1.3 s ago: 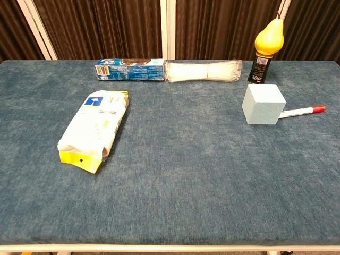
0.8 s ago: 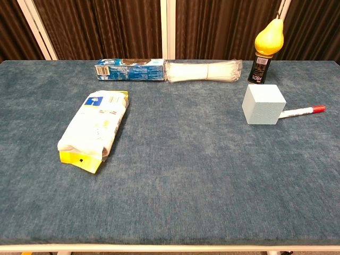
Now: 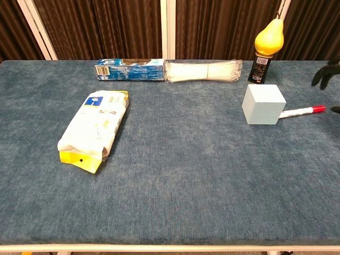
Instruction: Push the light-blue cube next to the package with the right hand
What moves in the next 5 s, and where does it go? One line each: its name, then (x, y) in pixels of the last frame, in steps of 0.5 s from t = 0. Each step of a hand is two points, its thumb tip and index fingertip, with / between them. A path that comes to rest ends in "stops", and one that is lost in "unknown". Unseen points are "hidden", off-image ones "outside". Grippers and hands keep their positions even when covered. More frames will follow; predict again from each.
light-blue cube: (263, 104) (263, 104) (263, 104) (263, 104) (263, 104) (215, 108) (186, 112) (173, 114) (153, 117) (136, 118) (136, 118)
white marker with red cap: (300, 112) (299, 112) (298, 113) (304, 110) (312, 103) (260, 105) (238, 103) (224, 105) (207, 108) (214, 106) (287, 104)
five-fingered robot hand: (331, 109)/(313, 84) (313, 115)/(302, 101) (303, 117)/(297, 108) (307, 115)/(303, 105) (313, 108)/(311, 99) (261, 110)/(257, 101) (240, 108)/(237, 99) (226, 111)/(224, 101) (209, 113)/(206, 103) (218, 111)/(215, 101) (292, 109)/(287, 98)

